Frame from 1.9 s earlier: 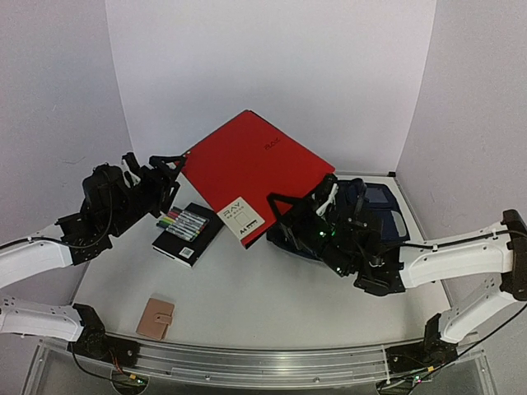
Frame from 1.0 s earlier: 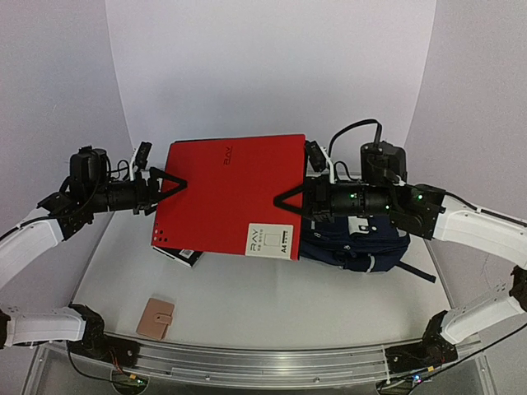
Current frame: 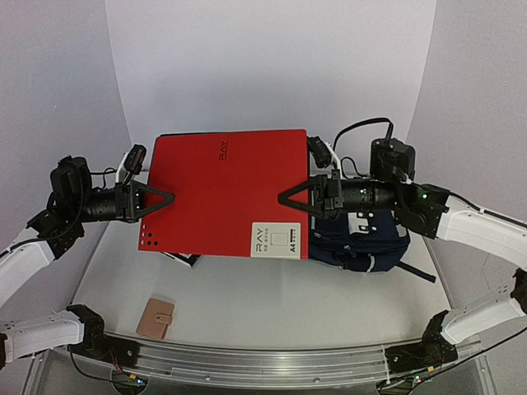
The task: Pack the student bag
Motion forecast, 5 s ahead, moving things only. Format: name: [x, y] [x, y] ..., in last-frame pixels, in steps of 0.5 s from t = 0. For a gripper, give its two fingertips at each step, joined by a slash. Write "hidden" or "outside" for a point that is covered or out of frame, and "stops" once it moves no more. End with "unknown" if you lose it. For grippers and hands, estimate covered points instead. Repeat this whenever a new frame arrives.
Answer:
red A4 folder: [227, 193] [228, 197] [205, 208] [178, 221] [173, 227] [183, 226] [200, 219] [213, 227] [224, 231] [237, 229] [248, 224]
navy blue backpack: [338, 225] [338, 225] [338, 225] [338, 225] [338, 225] [333, 225] [319, 220] [314, 220] [308, 222] [300, 227] [302, 227]
left gripper: [175, 197]/[171, 201] [173, 201]/[170, 204] [162, 209]/[158, 212] [148, 217]/[145, 221] [147, 223]/[144, 227] [153, 223]/[150, 226] [162, 215]/[159, 219] [174, 221]/[171, 224] [186, 224]/[183, 227] [202, 221]/[199, 224] [218, 215]/[215, 218]
right gripper: [278, 197]/[281, 200] [280, 202]/[284, 206] [281, 200]/[286, 208] [282, 197]/[286, 210] [273, 214]/[279, 225] [281, 212]/[286, 218] [290, 201]/[294, 205] [288, 201]/[293, 204] [283, 204]/[287, 207] [271, 211]/[276, 215] [265, 215]/[269, 218]

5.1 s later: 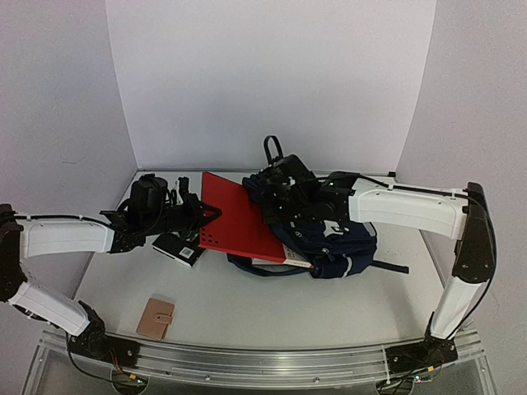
red A4 folder: [251, 222] [246, 217] [240, 211] [252, 214] [271, 219] [278, 230] [264, 238] [276, 237] [278, 235] [260, 228] [262, 229]
navy blue backpack: [303, 226] [297, 224] [290, 221] [293, 225] [303, 226] [312, 231] [304, 236] [306, 235] [305, 230] [294, 227] [292, 227]
left gripper: [222, 212]/[219, 216] [215, 208]/[212, 212] [208, 203]/[205, 207] [221, 207]/[218, 211] [241, 211]/[238, 215] [251, 221]/[247, 226] [232, 227]/[229, 231] [240, 224]/[237, 228] [241, 222]/[238, 226] [223, 218]/[220, 222] [225, 219]/[222, 223]
right gripper: [263, 216]/[268, 219] [262, 214]/[267, 218] [261, 213]/[265, 216] [257, 211]/[262, 214] [256, 211]/[260, 215] [265, 217]/[269, 220] [259, 220]/[263, 223] [254, 223]/[258, 226] [254, 220]/[258, 223] [258, 210]/[261, 214] [259, 210]/[262, 214]

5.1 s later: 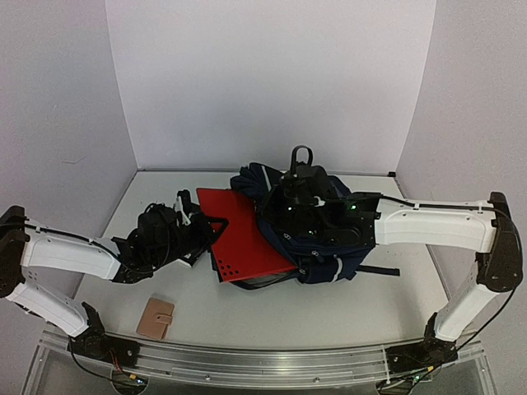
red A4 folder: [266, 230] [273, 230] [255, 231] [269, 228] [271, 224] [272, 220] [269, 218] [273, 220] [287, 223] [300, 232] [302, 236]
navy blue backpack: [292, 228] [297, 225] [301, 231] [305, 231] [307, 228] [309, 224] [309, 224] [314, 226] [307, 228] [297, 231] [294, 234]
left gripper: [229, 221]/[226, 225] [237, 221]/[233, 225] [218, 220]/[215, 224] [233, 217]/[230, 221] [236, 213]/[232, 217] [238, 209]/[234, 213] [238, 203]/[235, 207] [242, 206]/[238, 210] [253, 209]/[250, 213] [262, 215]/[259, 219] [257, 223]/[254, 227]
right gripper: [259, 211]/[262, 215] [262, 215]/[265, 219] [287, 204]/[291, 208] [284, 206]/[287, 210] [288, 198]/[291, 202] [294, 190]/[297, 194] [306, 186]/[308, 191] [306, 192]/[309, 197] [294, 199]/[297, 204] [279, 206]/[281, 211] [276, 212]/[278, 217]

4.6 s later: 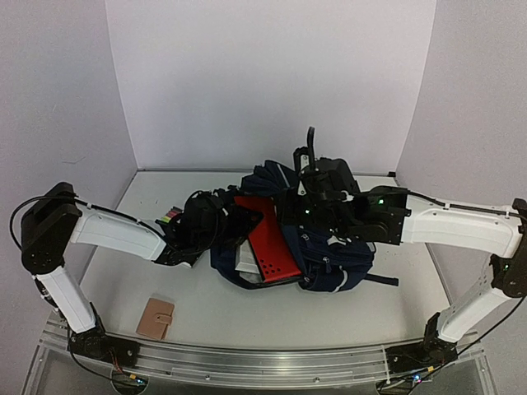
red A4 folder: [301, 233] [302, 236] [303, 239] [303, 245] [319, 243] hidden hidden hidden hidden hidden hidden
navy blue backpack: [296, 231] [294, 234] [293, 237] [291, 249] [310, 244] [322, 239] [328, 237] [327, 237] [313, 242] [287, 252] [282, 253]
left gripper: [263, 216]/[260, 220] [257, 224]/[253, 228] [250, 232]/[246, 236] [251, 233]/[247, 241] [210, 229]/[203, 247] [229, 218]/[214, 235] [261, 205]/[242, 217] [281, 201]/[265, 212] [273, 224]/[264, 233] [244, 245]/[241, 251] [228, 248]/[217, 264]
right gripper: [277, 207]/[279, 212] [276, 212]/[278, 217] [274, 217]/[278, 222] [274, 240]/[278, 245] [294, 244]/[297, 249] [312, 226]/[321, 240] [341, 220]/[353, 238] [359, 229]/[370, 243] [338, 221]/[346, 234] [311, 206]/[316, 219] [285, 226]/[295, 240]

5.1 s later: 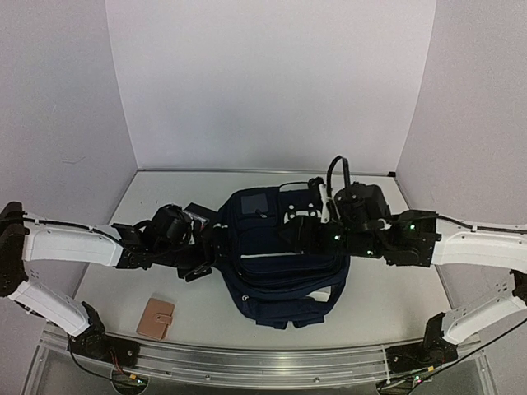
navy blue backpack: [282, 253] [283, 253] [284, 253] [284, 253] [281, 253] [272, 253] [269, 251] [276, 250] stops
left gripper: [226, 251]/[212, 272] [228, 259]/[222, 279] [231, 260]/[226, 278] [230, 258]/[226, 274] [223, 262]/[220, 269] [209, 255]/[206, 263] [206, 247]/[203, 254] [212, 216]/[199, 229] [212, 220]/[198, 236] [208, 255]/[199, 273] [206, 275]/[201, 292]
right gripper: [278, 233]/[289, 248] [236, 305]/[248, 319] [240, 304]/[258, 335] [240, 302]/[245, 331] [240, 303]/[247, 331] [243, 309]/[256, 336] [254, 310]/[274, 341] [252, 314]/[265, 345] [244, 314]/[252, 343] [232, 311]/[237, 337] [226, 309]/[230, 334]

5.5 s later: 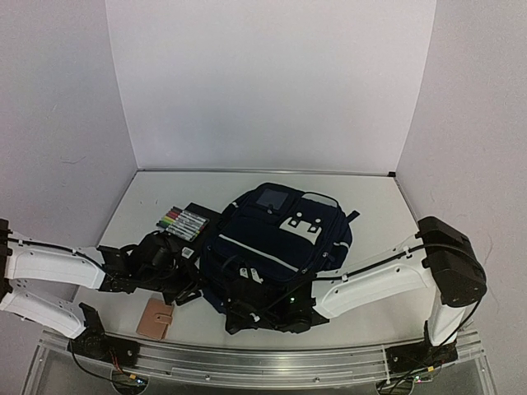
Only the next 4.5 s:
navy blue backpack: [276, 248] [279, 246] [282, 244] [285, 244] [289, 244] [290, 245] [286, 248] [284, 252] [285, 258] [285, 258]
left gripper: [207, 280]/[202, 295] [213, 277]/[209, 290] [219, 275]/[215, 285] [217, 262]/[215, 270] [219, 251]/[215, 258] [218, 245]/[213, 254] [209, 251]/[203, 267] [205, 253]/[198, 272] [209, 247]/[200, 262] [204, 269]/[192, 286]
right gripper: [226, 309]/[230, 333] [231, 305]/[236, 329] [237, 301]/[243, 324] [247, 298]/[268, 320] [242, 294]/[262, 316] [234, 288]/[249, 309] [217, 277]/[229, 297] [211, 242]/[217, 261] [225, 177]/[223, 196] [232, 263]/[238, 294]

